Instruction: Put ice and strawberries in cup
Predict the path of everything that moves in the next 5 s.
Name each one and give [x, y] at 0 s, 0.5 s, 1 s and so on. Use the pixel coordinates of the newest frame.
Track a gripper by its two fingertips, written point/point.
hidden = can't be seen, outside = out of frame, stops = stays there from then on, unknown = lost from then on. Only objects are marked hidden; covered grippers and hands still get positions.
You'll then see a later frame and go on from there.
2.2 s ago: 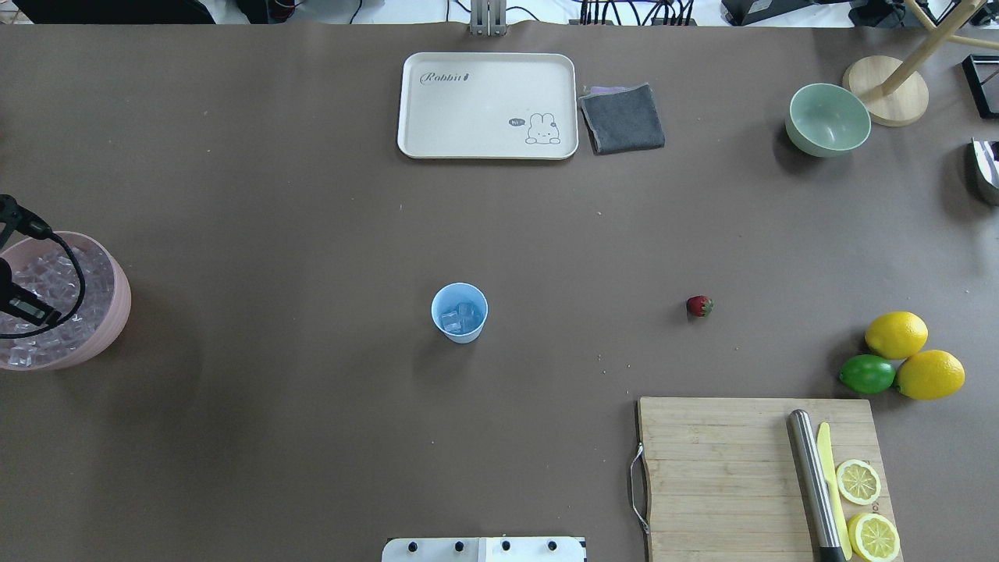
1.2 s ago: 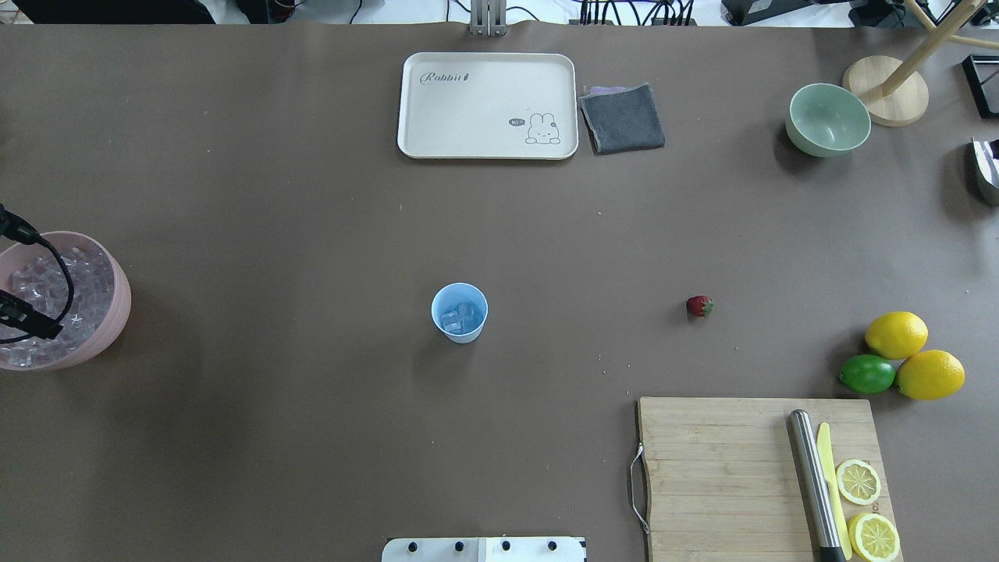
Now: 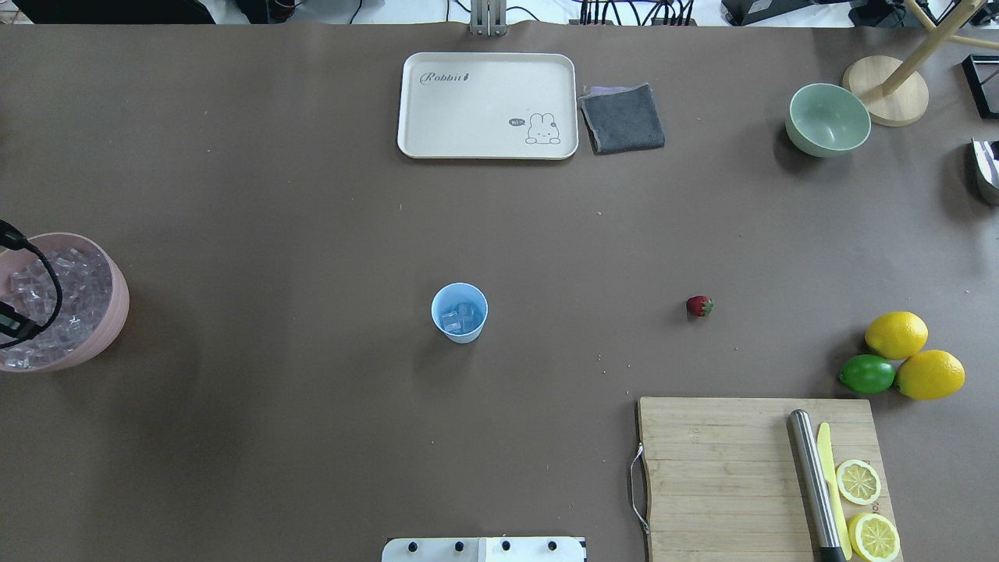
clear ice cube: [41, 336] [42, 327] [100, 259] [260, 222] [384, 268] [430, 289] [454, 301] [461, 305] stops
robot's left gripper: [20, 324]/[34, 331] [24, 315]/[38, 323] [82, 242]/[98, 249] [251, 209]/[268, 211] [383, 258]/[399, 259] [425, 273]/[442, 273] [453, 297]/[469, 297] [457, 293]/[475, 293] [432, 282]/[485, 280] [363, 219]/[425, 220] [96, 101]/[169, 122]

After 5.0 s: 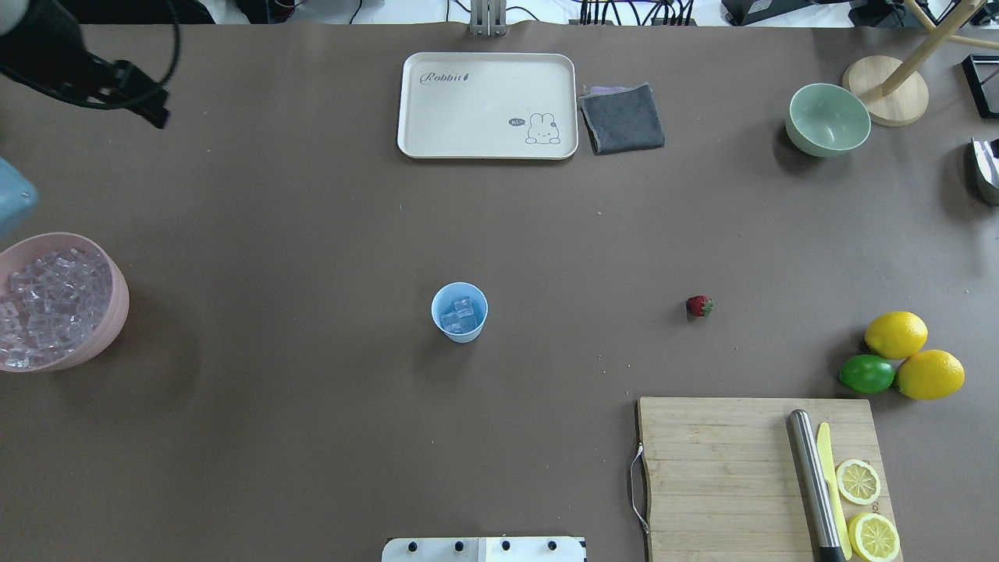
red strawberry: [699, 306] [699, 306] [699, 306] [699, 306] [699, 306] [699, 306] [680, 275] [620, 248] [511, 294] [465, 322] hidden
robot's left gripper: [82, 98]/[156, 120] outside outside outside outside outside outside outside outside outside outside
robot's right gripper: [992, 152]/outside [834, 190]/[894, 194] [693, 260]/[747, 256] [678, 289]/[727, 282] [680, 303]/[725, 296] [690, 304]/[718, 299] [696, 278]/[715, 276] [615, 238]/[637, 237] [491, 295]/[513, 295] [452, 314]/[474, 315] [446, 300]/[473, 301]

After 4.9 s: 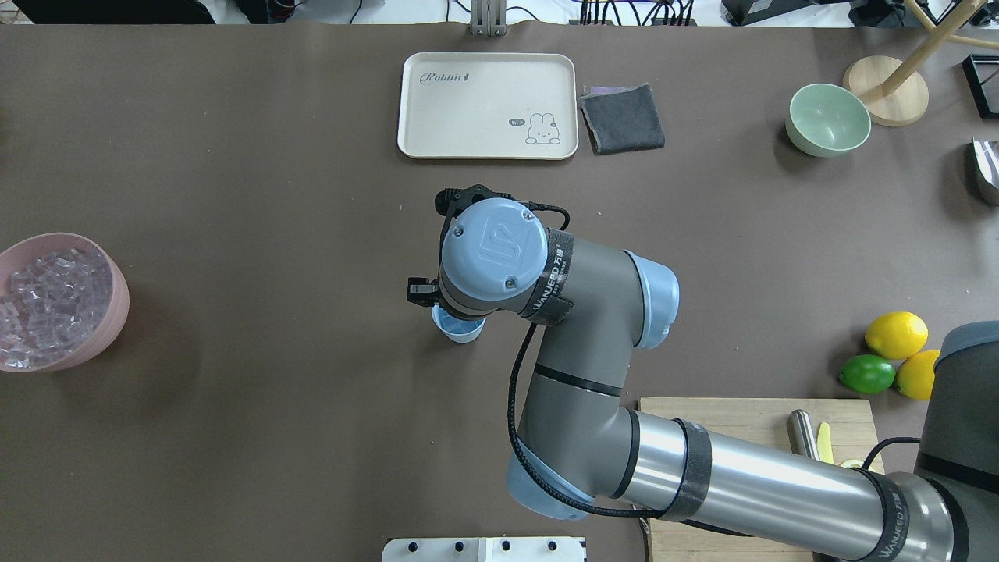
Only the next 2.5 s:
robot's right gripper: [447, 302]/[471, 303] [431, 288]/[490, 292] [548, 227]/[613, 229] [773, 195]/[838, 191] outside outside

